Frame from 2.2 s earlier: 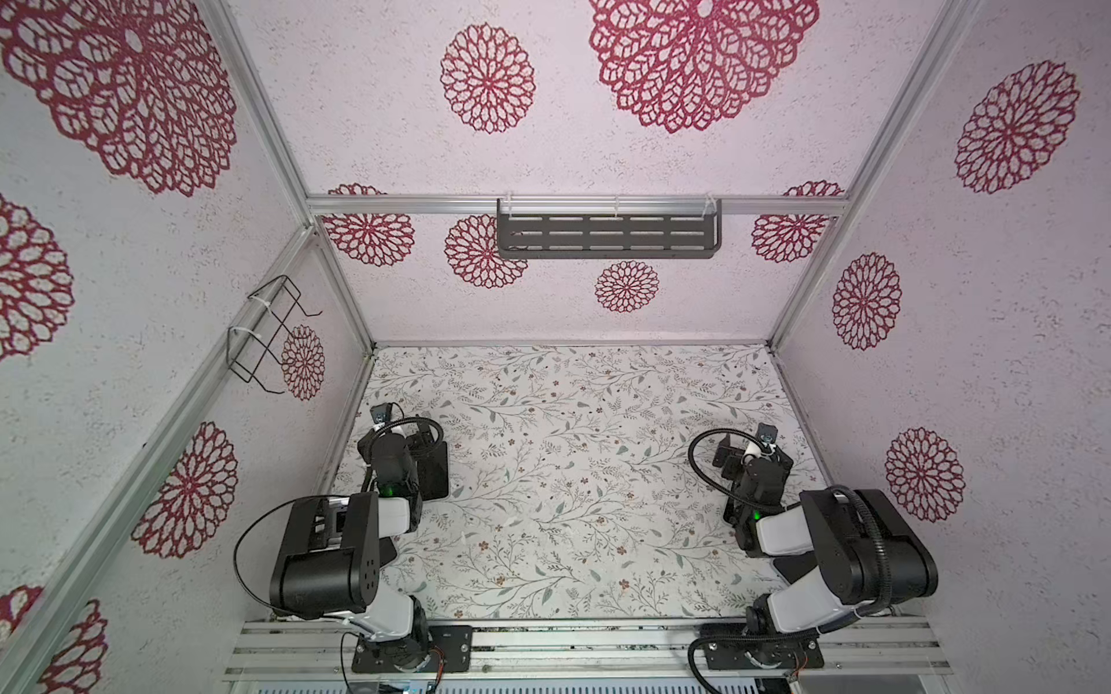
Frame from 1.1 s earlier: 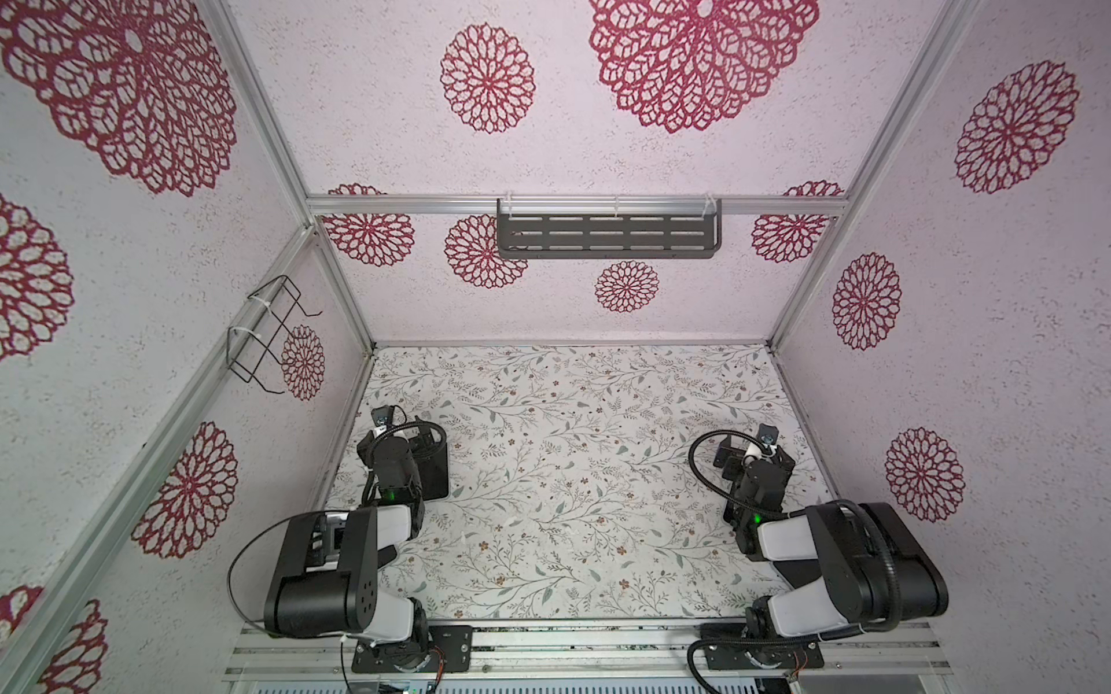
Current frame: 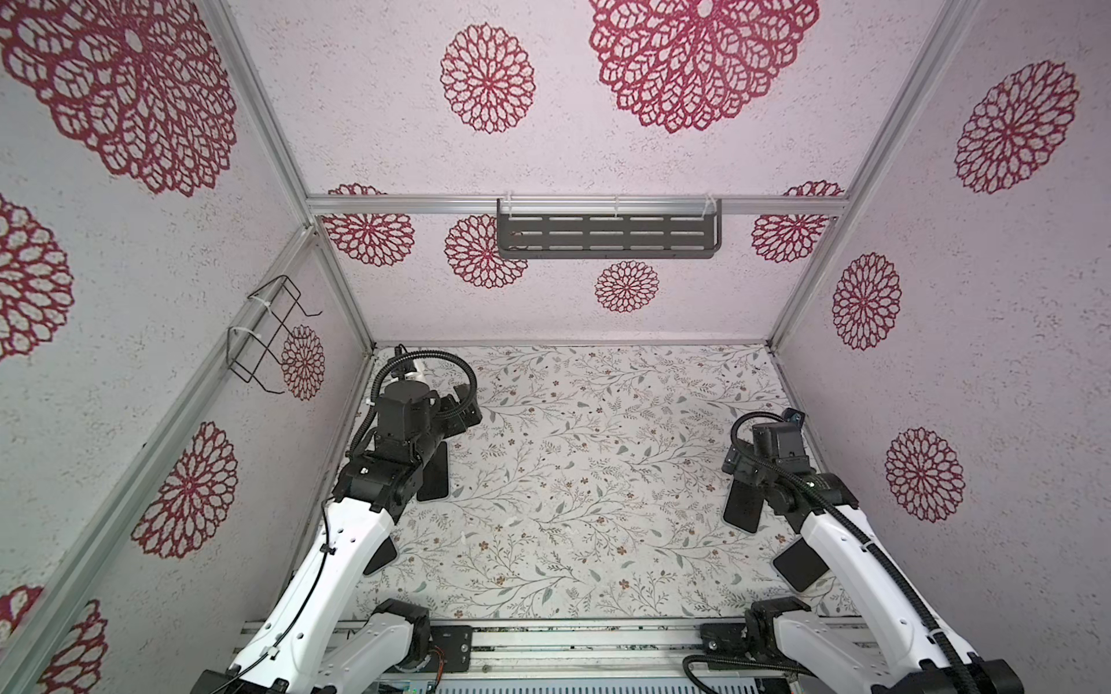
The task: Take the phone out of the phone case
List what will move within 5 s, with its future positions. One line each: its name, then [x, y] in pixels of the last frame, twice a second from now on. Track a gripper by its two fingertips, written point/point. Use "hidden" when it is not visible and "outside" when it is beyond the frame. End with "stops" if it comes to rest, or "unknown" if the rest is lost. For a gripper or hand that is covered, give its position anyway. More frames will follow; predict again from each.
black phone in pale case: [745, 500] [745, 500] [745, 500] [745, 500] [742, 499] [731, 494] [699, 488] [673, 481] [666, 476] [659, 468] [649, 459]
robot's left gripper: [430, 405]/[474, 389] [437, 418]/[480, 402] [438, 424]/[481, 406] [439, 424]/[482, 407] [439, 425]/[482, 407] [442, 425]/[484, 406] [478, 425]/[515, 407] [526, 440]/[556, 419] [531, 434]/[562, 416] [518, 434]/[552, 417] [510, 439]/[546, 423]
robot's right gripper: [737, 453]/[786, 474] [728, 490]/[774, 512] [721, 501]/[765, 524] [720, 502]/[760, 525] [722, 502]/[755, 521] [713, 495]/[742, 512] [683, 496]/[713, 507] [645, 491]/[668, 496] [649, 474]/[687, 494] [643, 462]/[679, 483] [625, 449]/[663, 462]

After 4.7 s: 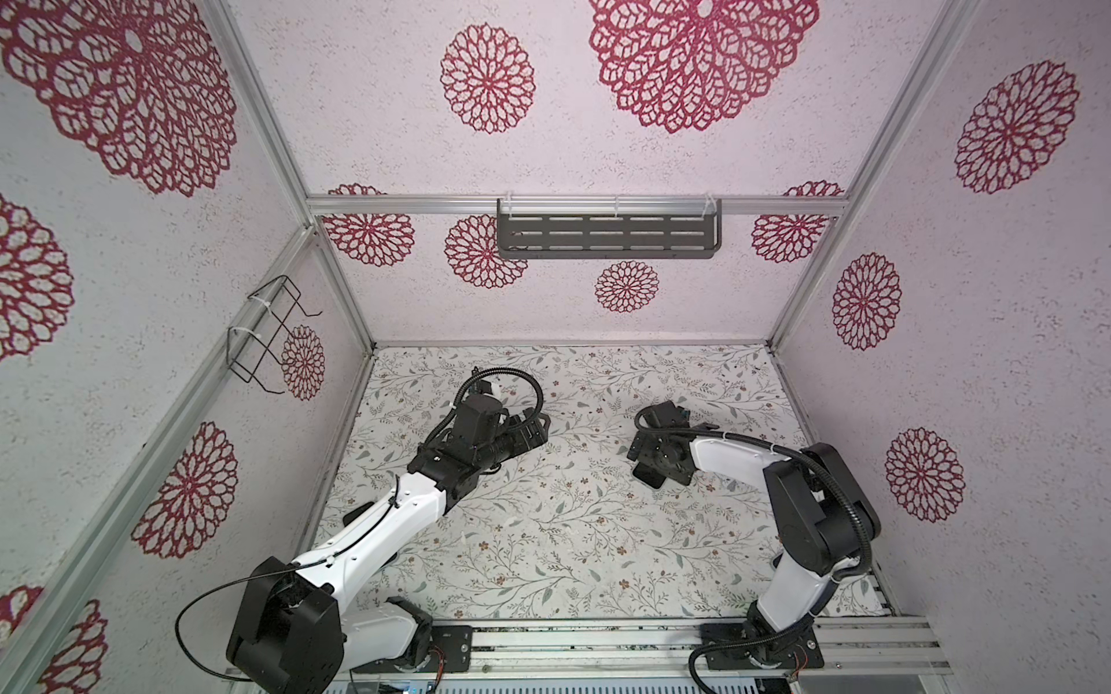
black phone in pale case: [656, 463] [644, 456] [642, 458] [642, 464] [635, 471] [624, 475] [614, 479] [614, 479] [614, 479] [608, 482] [601, 485]
robot's left gripper: [514, 437]/[549, 420] [509, 439]/[545, 423] [514, 441]/[549, 425] [538, 445]/[570, 428] [564, 459]/[592, 438] [579, 469]/[606, 447] [562, 452]/[590, 431] [551, 458]/[581, 437] [554, 458]/[583, 437] [563, 472]/[590, 450] [577, 474]/[597, 454]
robot's right gripper: [635, 452]/[672, 470] [621, 456]/[660, 466] [625, 467]/[657, 472] [628, 476]/[660, 478] [618, 489]/[647, 487] [617, 486]/[634, 484] [590, 484]/[628, 476] [600, 489]/[638, 481] [602, 489]/[631, 483] [599, 492]/[625, 488] [585, 496]/[608, 491]

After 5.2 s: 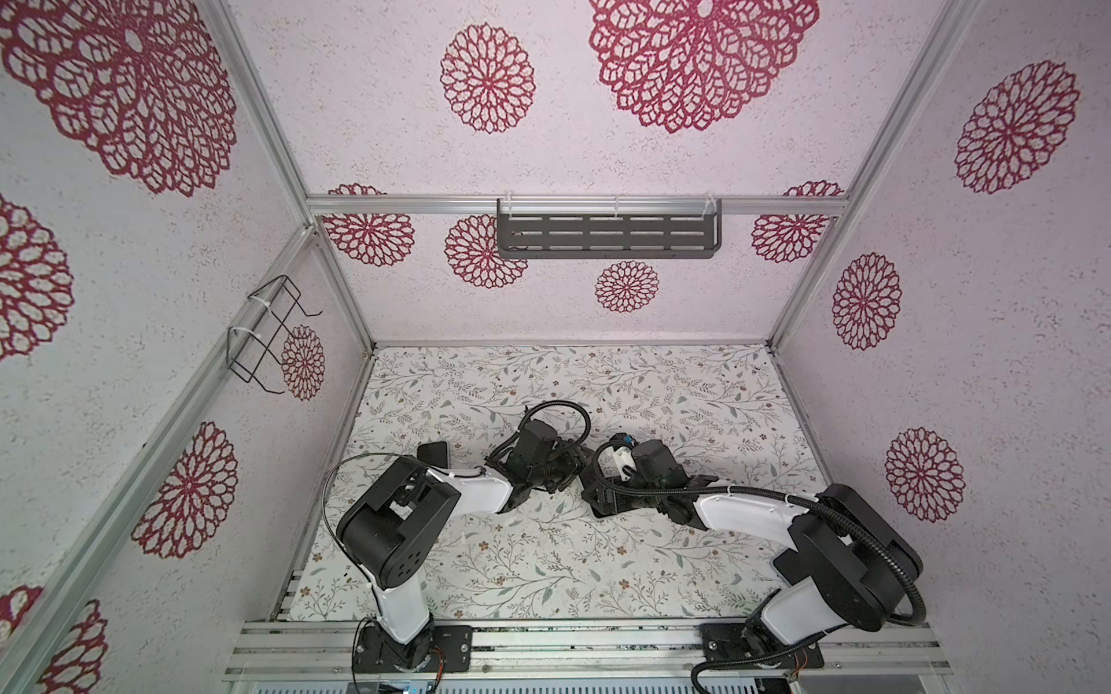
black phone in pale case: [601, 486] [601, 484] [564, 432] [517, 366] [516, 345] [517, 330] [523, 338] [525, 342] stops
robot's left gripper: [581, 470]/[595, 456] [585, 468]/[588, 466] [573, 447]/[577, 445] [497, 352]/[499, 348] [485, 324]/[486, 322] [490, 324]/[489, 321] [497, 333]/[497, 331] [499, 340]/[499, 338] stops
robot's right gripper: [585, 494]/[607, 490] [585, 493]/[607, 490] [583, 475]/[613, 469] [600, 437]/[624, 435] [593, 401]/[602, 399] [588, 382]/[586, 377] [574, 371]/[566, 368] [569, 368]/[562, 367] [562, 369]/[557, 368] [557, 372]/[555, 372] [554, 376]/[553, 376]

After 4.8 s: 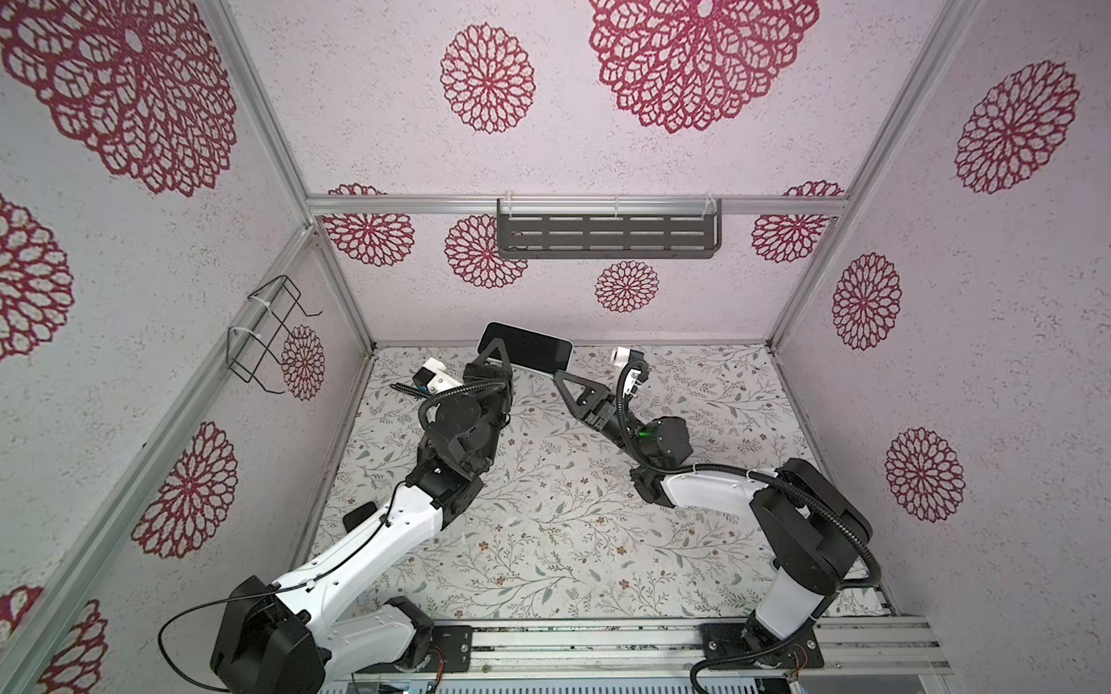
black phone in pale case: [524, 349] [531, 350] [538, 349] [540, 338] [554, 346] [561, 352] [564, 351] [564, 349] [563, 345] [566, 335] [568, 325]
robot's left gripper: [502, 345]/[501, 341] [509, 343]/[507, 339] [519, 339]/[517, 335] [517, 302]/[517, 299] [552, 316]/[552, 315] [563, 322]/[563, 321] [563, 321]/[564, 320] [562, 319]/[563, 318] [562, 315]/[562, 314] [565, 307]/[565, 306] [566, 297]/[565, 295]
robot's right gripper: [555, 376]/[554, 376] [551, 382]/[551, 381] [557, 386]/[556, 382] [606, 412]/[613, 397] [601, 412]/[601, 400] [596, 407]/[594, 397] [588, 401]/[585, 394] [585, 397]/[583, 393] [585, 392]/[584, 390] [591, 385]/[590, 383] [597, 371]/[596, 369]

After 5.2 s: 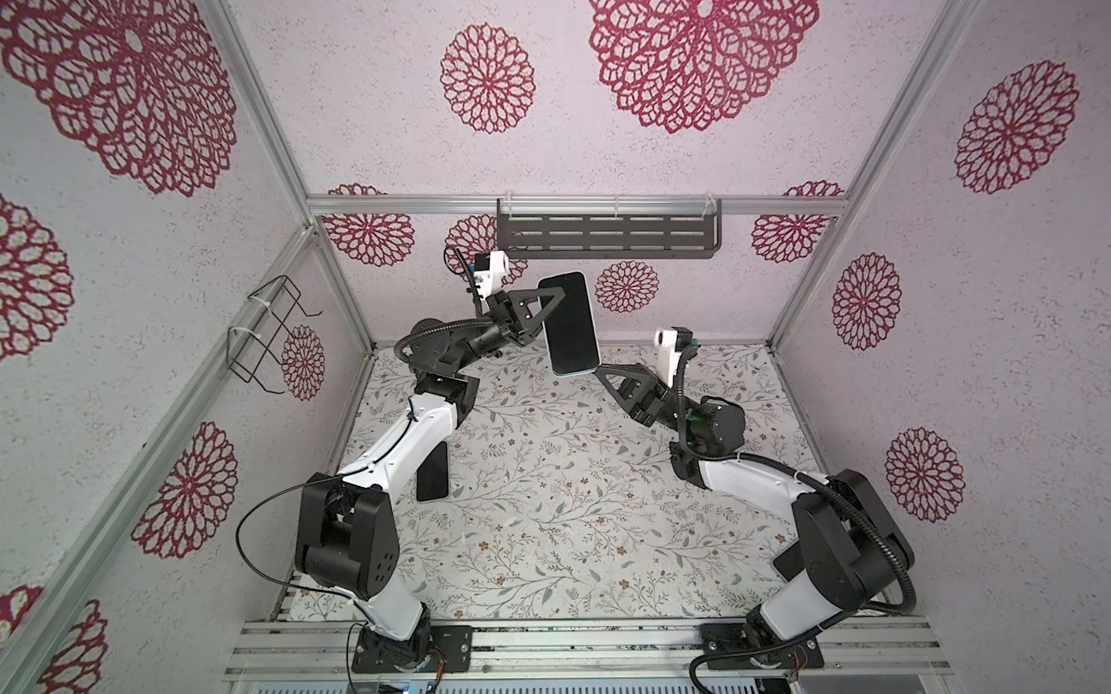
robot's left gripper: [565, 296]/[564, 294] [564, 293]/[563, 291] [580, 297]/[578, 296] [567, 300]/[566, 298] [566, 305]/[566, 303] [566, 307]/[566, 304] [563, 305]/[563, 303] [562, 304]/[562, 302] [559, 292]/[557, 289] [557, 272]/[555, 269] [560, 272]/[558, 268]
robot's right gripper: [598, 369]/[597, 367] [599, 366]/[598, 364] [600, 365]/[599, 365] [622, 378]/[610, 366] [603, 386]/[594, 373] [599, 377]/[594, 371] [600, 376]/[598, 373] [599, 376]/[598, 374] [597, 362]/[595, 360] [597, 345]/[595, 341] [601, 343]/[598, 337]

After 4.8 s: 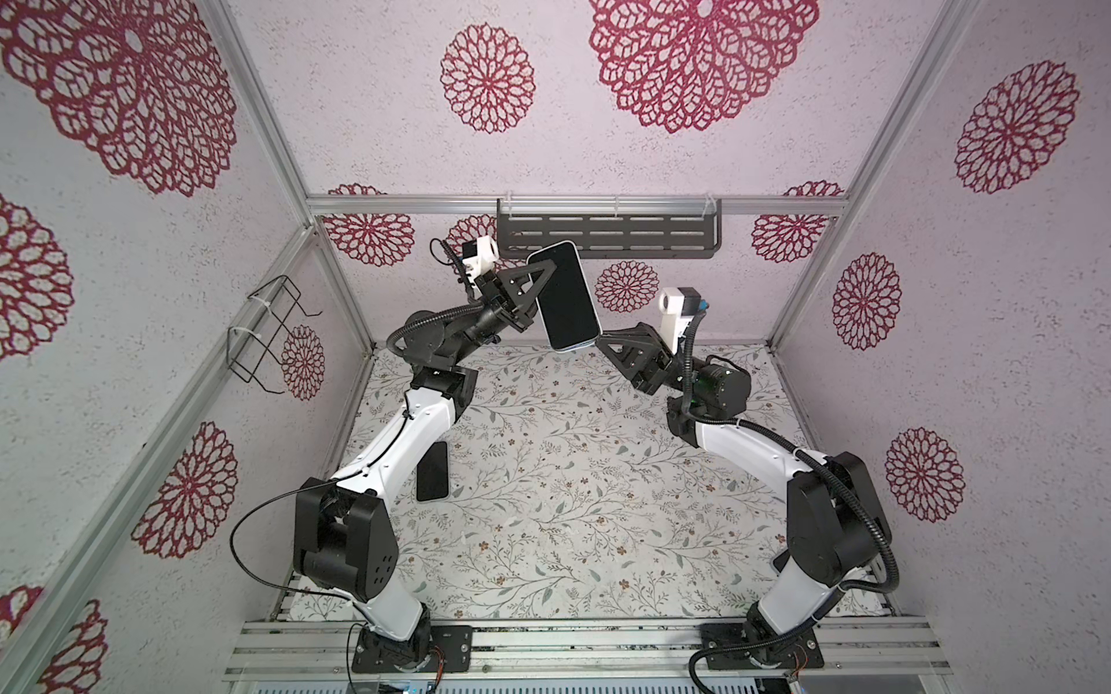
black phone in pale case: [564, 295] [566, 311] [570, 327] [574, 335] [575, 337] [578, 342] [585, 370] [599, 430] [613, 468] [609, 479] [613, 496]
robot's left gripper: [558, 269]/[555, 266] [567, 284]/[567, 281] [565, 297]/[566, 295] [570, 308]/[571, 305] [570, 307]/[571, 305] [571, 308]/[572, 306] [584, 343]/[585, 341] [599, 413]/[600, 410] [612, 449]/[615, 446] [601, 467]/[614, 455] [577, 469]/[610, 464]
robot's right gripper: [598, 339]/[597, 336] [608, 369]/[607, 360] [603, 388]/[609, 382] [590, 389]/[593, 387] [589, 385]/[590, 384] [588, 383]/[588, 384] [598, 388]/[597, 391] [613, 461]/[613, 462] [625, 493]/[626, 494] [623, 500]/[624, 501] [629, 512]/[630, 513]

